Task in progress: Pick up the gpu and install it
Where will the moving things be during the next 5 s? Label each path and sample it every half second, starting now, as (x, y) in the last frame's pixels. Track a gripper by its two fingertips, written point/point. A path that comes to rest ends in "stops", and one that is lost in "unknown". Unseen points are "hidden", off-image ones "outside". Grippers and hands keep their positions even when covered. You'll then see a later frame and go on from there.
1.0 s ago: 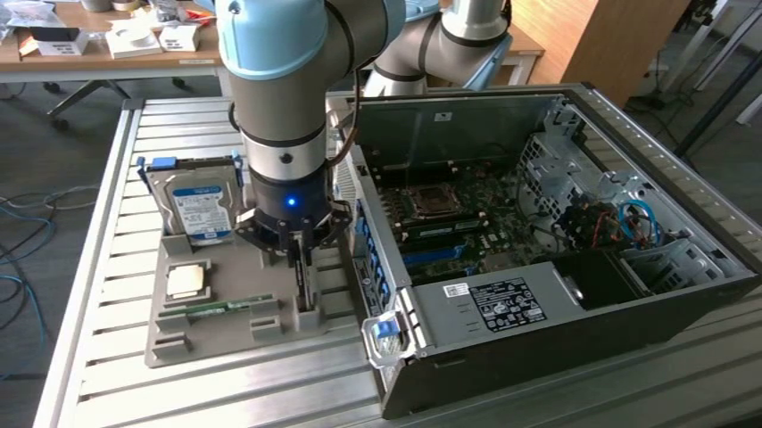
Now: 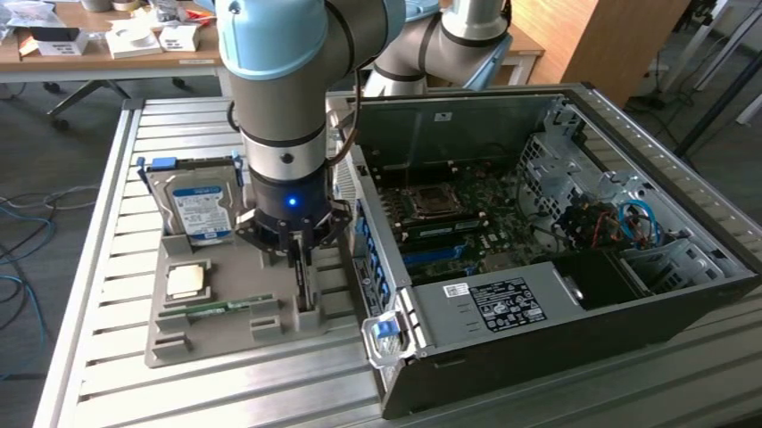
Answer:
graphics card: (300, 263) (300, 263) (300, 262) (300, 258) (299, 252) (299, 244) (298, 235) (297, 223) (296, 208) (295, 193) (295, 177)
gripper: (274, 274)/(261, 276) (274, 274)/(261, 276) (274, 274)/(261, 275) (274, 270)/(260, 272) (274, 264)/(260, 266) (274, 256)/(259, 258) (273, 246)/(259, 248) (273, 235)/(258, 236) (273, 222)/(257, 224) (273, 208)/(256, 210) (272, 193)/(255, 195)

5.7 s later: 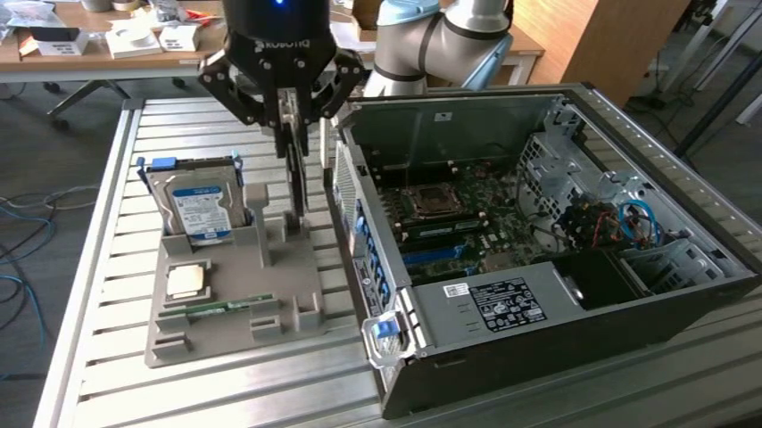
graphics card: (294, 155) (294, 145) (296, 139) (325, 137) (352, 135) (373, 134) (394, 133) (414, 131) (431, 130) (449, 128) (466, 127)
gripper: (272, 171)/(253, 172) (271, 158)/(252, 159) (272, 153)/(253, 154) (307, 151)/(289, 152) (327, 150)/(309, 151) (346, 149)/(329, 150) (368, 148)/(351, 149) (390, 147)/(374, 148) (411, 146)/(396, 146) (431, 145)/(416, 145) (451, 144)/(436, 144)

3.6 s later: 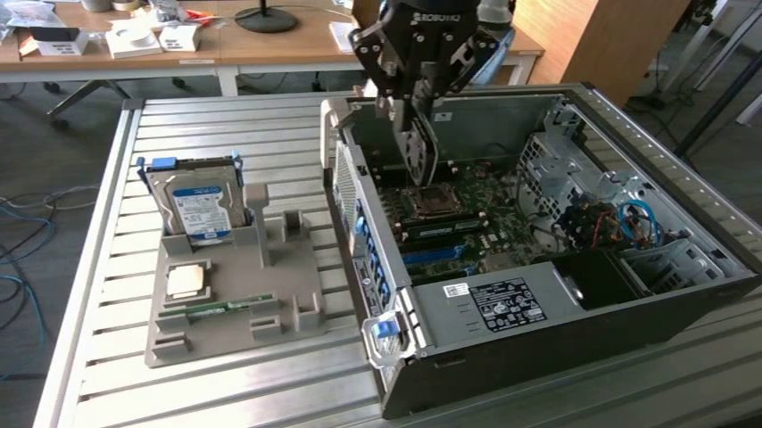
graphics card: (418, 131) (435, 129) (452, 128) (469, 127) (486, 125) (499, 123) (509, 122) (515, 121) (516, 123) stops
gripper: (394, 147)/(378, 147) (415, 145)/(400, 146) (435, 144)/(420, 145) (455, 143)/(440, 144) (474, 142)/(460, 143) (490, 142)/(476, 142) (499, 141)/(486, 142) (508, 141)/(495, 141) (508, 141)/(495, 142) (505, 147)/(492, 148) (502, 153)/(490, 154)

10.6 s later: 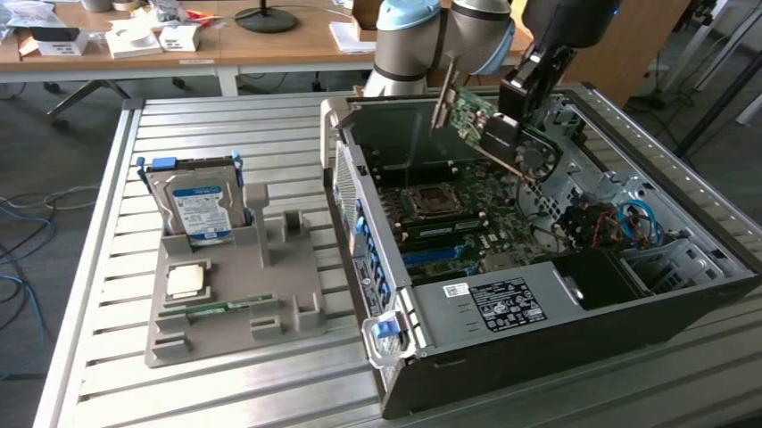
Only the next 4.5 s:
graphics card: (499, 131) (496, 132) (494, 132) (492, 133) (490, 135) (489, 137) (487, 139) stops

